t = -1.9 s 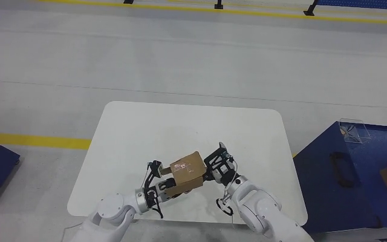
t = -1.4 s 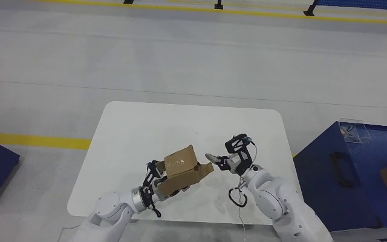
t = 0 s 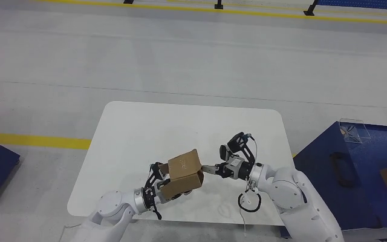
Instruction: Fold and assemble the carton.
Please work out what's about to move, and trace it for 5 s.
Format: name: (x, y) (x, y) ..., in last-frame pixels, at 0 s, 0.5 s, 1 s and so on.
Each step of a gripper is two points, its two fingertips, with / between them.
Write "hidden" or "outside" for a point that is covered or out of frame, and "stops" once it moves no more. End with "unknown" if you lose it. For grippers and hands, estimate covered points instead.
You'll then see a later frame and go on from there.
brown cardboard carton: (184, 174) (185, 174) (185, 175) (186, 176) (186, 176) (185, 176) (185, 176) (186, 177) (196, 181) (206, 189) (193, 189)
robot's left gripper: (194, 180)/(194, 180) (194, 181)/(194, 180) (195, 181)/(195, 181) (195, 182)/(195, 182) (195, 182)/(195, 182) (195, 183)/(195, 182) (196, 183)/(196, 183) (196, 183)/(196, 183) (214, 190)/(214, 189) (216, 193)/(216, 193) (205, 194)/(204, 194)
robot's right gripper: (201, 169)/(220, 150) (200, 170)/(219, 149) (198, 171)/(218, 150) (197, 173)/(216, 151) (205, 169)/(223, 152) (198, 175)/(216, 156) (252, 130)/(276, 126) (258, 128)/(284, 125) stops

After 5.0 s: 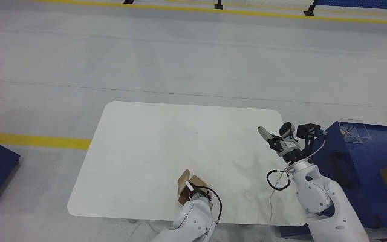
brown cardboard carton: (193, 189) (196, 186) (196, 186) (196, 186) (196, 186) (196, 186) (196, 186) (196, 185) (198, 184) (199, 183) (200, 182)
robot's left gripper: (205, 194)/(204, 194) (227, 196)/(206, 178) (225, 189)/(201, 165) (221, 192)/(201, 167) (169, 209)/(184, 180) (170, 219)/(189, 188) (174, 216)/(193, 186) (179, 215)/(198, 186) (185, 213)/(204, 185) (171, 221)/(189, 191) (185, 216)/(205, 187)
robot's right gripper: (258, 128)/(284, 125) (258, 128)/(284, 125) (258, 128)/(284, 125) (255, 130)/(279, 127) (212, 159)/(236, 145) (200, 174)/(223, 157) (199, 179)/(220, 161) (199, 174)/(221, 157) (198, 166)/(221, 151) (213, 160)/(236, 149) (212, 160)/(236, 148)

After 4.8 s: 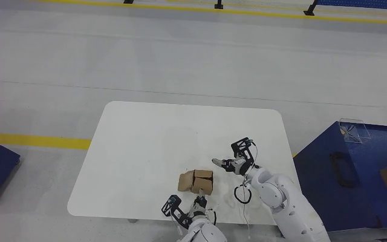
brown cardboard carton: (200, 182) (201, 182) (201, 181) (201, 181) (201, 181) (201, 181) (201, 181) (203, 181) (207, 180) (212, 179) (212, 180)
robot's left gripper: (183, 217)/(203, 188) (182, 215)/(201, 186) (188, 214)/(206, 185) (193, 203)/(200, 175) (194, 203)/(188, 180) (191, 198)/(171, 183) (189, 191)/(171, 178) (180, 186)/(163, 175) (185, 179)/(167, 172) (199, 183)/(185, 169) (200, 184)/(184, 173)
robot's right gripper: (211, 161)/(235, 149) (212, 160)/(236, 148) (212, 160)/(236, 148) (209, 161)/(235, 150) (209, 161)/(237, 150) (201, 172)/(228, 157) (199, 176)/(225, 160) (197, 177)/(223, 161) (199, 175)/(225, 159) (222, 155)/(250, 148) (223, 158)/(249, 150)

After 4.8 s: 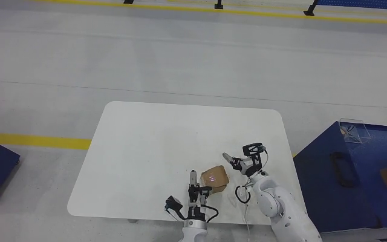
brown cardboard carton: (215, 180) (209, 181) (204, 182) (204, 182) stops
robot's left gripper: (206, 184)/(192, 171) (194, 190)/(185, 174) (198, 206)/(203, 184) (192, 199)/(201, 181) (194, 196)/(201, 180) stops
robot's right gripper: (222, 154)/(249, 147) (221, 170)/(246, 157) (204, 167)/(228, 151) (209, 160)/(236, 144) (205, 168)/(231, 150) (202, 173)/(227, 154) (201, 173)/(225, 154) (203, 171)/(227, 153) (204, 167)/(230, 150) (206, 167)/(231, 151) (203, 171)/(228, 154)

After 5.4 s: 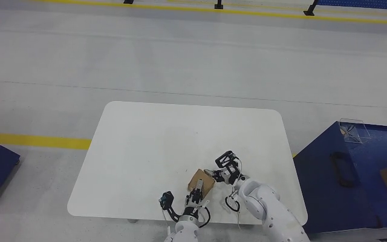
robot's left gripper: (193, 196)/(201, 179) (194, 196)/(202, 178) (194, 195)/(201, 179) (195, 195)/(201, 180) (196, 192)/(201, 180) (197, 192)/(201, 181) (196, 192)/(200, 180) (194, 190)/(201, 178) (190, 188)/(203, 178) (186, 185)/(221, 198) (184, 179)/(216, 188)

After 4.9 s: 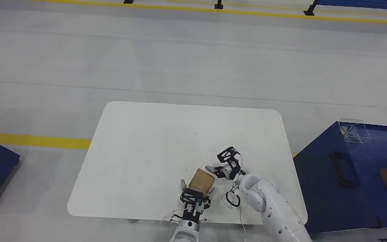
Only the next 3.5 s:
robot's left gripper: (183, 179)/(216, 189) (194, 179)/(211, 183) (195, 185)/(203, 178) (181, 182)/(199, 172) (202, 178)/(223, 181) (208, 178)/(208, 178) (206, 178)/(206, 178) (200, 173)/(200, 173)
robot's right gripper: (205, 168)/(228, 153) (208, 168)/(232, 153) (219, 159)/(243, 148) stops

